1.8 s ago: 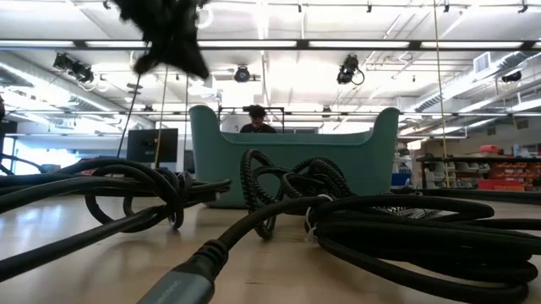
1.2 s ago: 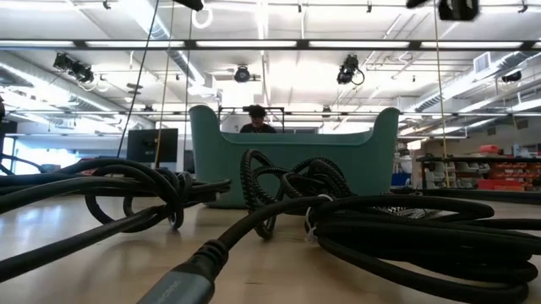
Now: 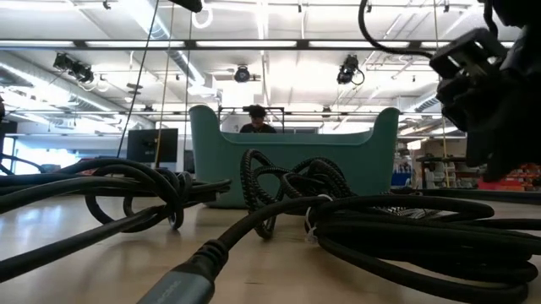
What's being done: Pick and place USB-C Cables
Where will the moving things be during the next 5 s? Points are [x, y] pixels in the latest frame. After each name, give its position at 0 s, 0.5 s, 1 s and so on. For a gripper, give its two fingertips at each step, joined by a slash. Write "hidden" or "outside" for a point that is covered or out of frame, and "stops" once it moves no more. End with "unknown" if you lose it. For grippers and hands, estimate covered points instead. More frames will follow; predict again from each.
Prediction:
black-and-white braided cable: [404, 212] [404, 212] [404, 212] [404, 212] [407, 212] [464, 213] [485, 214] [495, 216] stops
robot's right gripper: [471, 166]/[487, 180] [471, 199]/[501, 219] [426, 181]/[450, 203] [414, 184]/[437, 204] [418, 196]/[439, 212] [431, 206]/[431, 207] [459, 200]/[459, 200] [469, 198]/[470, 199] [488, 147]/[504, 171] outside [496, 190]/[509, 208]

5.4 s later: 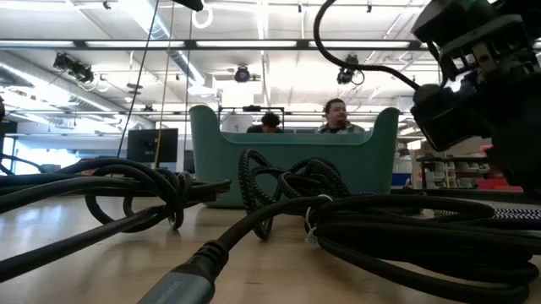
teal plastic bin: [293, 165] [293, 165] [288, 165] [282, 165] [276, 165] stops
black-and-white braided cable: [499, 217] [499, 217] [499, 217] [499, 217] [499, 217] [499, 217] [499, 217] [499, 217] [499, 217] [499, 217] [463, 120]
robot's right gripper: [524, 170]/[538, 193] [489, 177]/[488, 197] [419, 119]/[421, 146] outside outside [432, 14]/[438, 31] outside outside outside outside outside

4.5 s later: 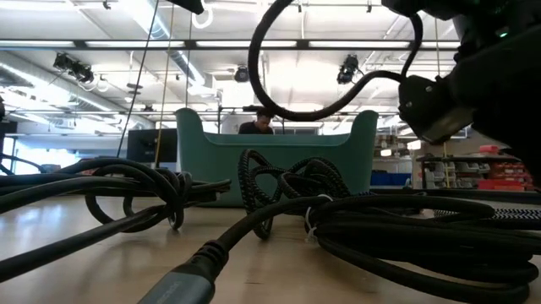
teal plastic bin: [276, 165] [276, 165] [276, 165] [276, 165] [276, 165] [276, 165] [276, 165] [276, 164] [274, 154] [276, 158] [279, 165]
black-and-white braided cable: [499, 217] [463, 120] [428, 24] [336, 7] [314, 61] [288, 118] [280, 119] [273, 120] hidden hidden hidden
dark braided looped cable: [295, 191] [295, 191] [295, 191] [295, 191] [295, 191] [295, 191] [295, 191] [295, 191] [294, 191] [287, 191] [278, 192]
thick black coiled cable with grey plug: [389, 247] [389, 247] [389, 247] [389, 247] [389, 247] [389, 247] [389, 247] [390, 247] [393, 248] [398, 250] [402, 252]
robot's right gripper: outside outside [461, 20]/[461, 25] [334, 12]/[334, 14] [319, 65]/[318, 67] [309, 133]/[308, 134] [299, 137]/[298, 138] [291, 136]/[289, 137] [311, 164]/[310, 165] [305, 159]/[304, 160] [290, 129]/[284, 134]

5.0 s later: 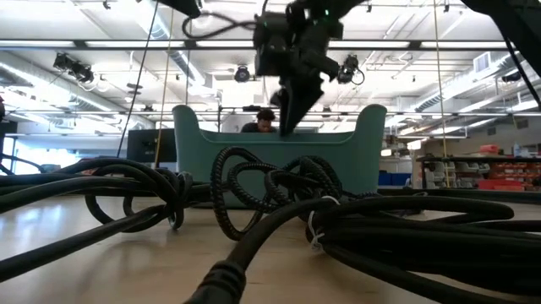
robot's left gripper: [198, 17]/[200, 16] [184, 30]/[187, 28] stops
robot's right gripper: [290, 129]/[284, 134] [302, 89]/[300, 89] [327, 86]/[331, 88] [339, 92]/[344, 97] [322, 125]/[321, 130] [321, 133]/[320, 138] [317, 134]/[316, 136] [315, 138]/[315, 138] [317, 141]/[317, 141] [315, 138]/[315, 138] [300, 92]/[300, 92]

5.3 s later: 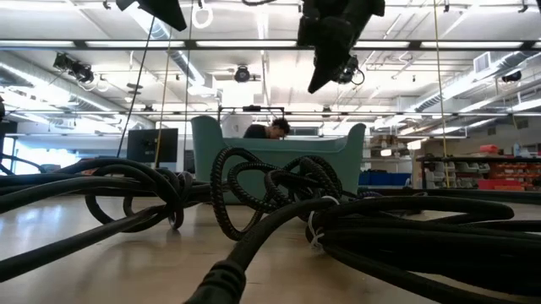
teal plastic bin: [278, 167] [280, 167] [289, 167] [293, 167] stops
robot's right gripper: [310, 90]/[310, 91] [355, 141]/[355, 141] [354, 143]/[354, 143] [357, 137]/[357, 137] [326, 123]/[326, 123] [331, 127]/[331, 127] [359, 144]/[359, 144] [359, 141]/[359, 141] [306, 64]/[306, 64] [313, 33]/[313, 33] [361, 52]/[361, 55]

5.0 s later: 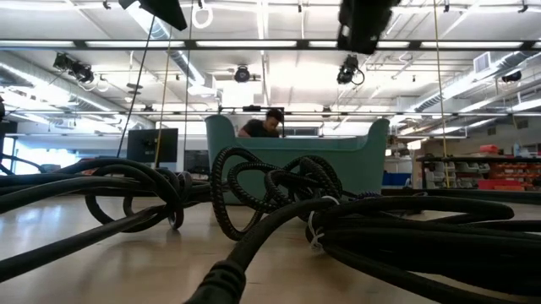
thin dark bundled cable: [372, 202] [372, 202] [372, 202] [372, 202] [378, 203] [415, 207] [441, 209] [439, 207] [395, 163] [307, 75] [295, 82]
robot's right gripper: [358, 47]/[358, 49] [396, 111]/[394, 118] [419, 167]/[408, 171] [406, 189]/[395, 191] [416, 205]/[405, 205] [460, 207]/[440, 210] [501, 216]/[475, 218] [487, 217]/[463, 217] [467, 210]/[466, 211] [319, 60]/[318, 61] [315, 96]/[314, 97]

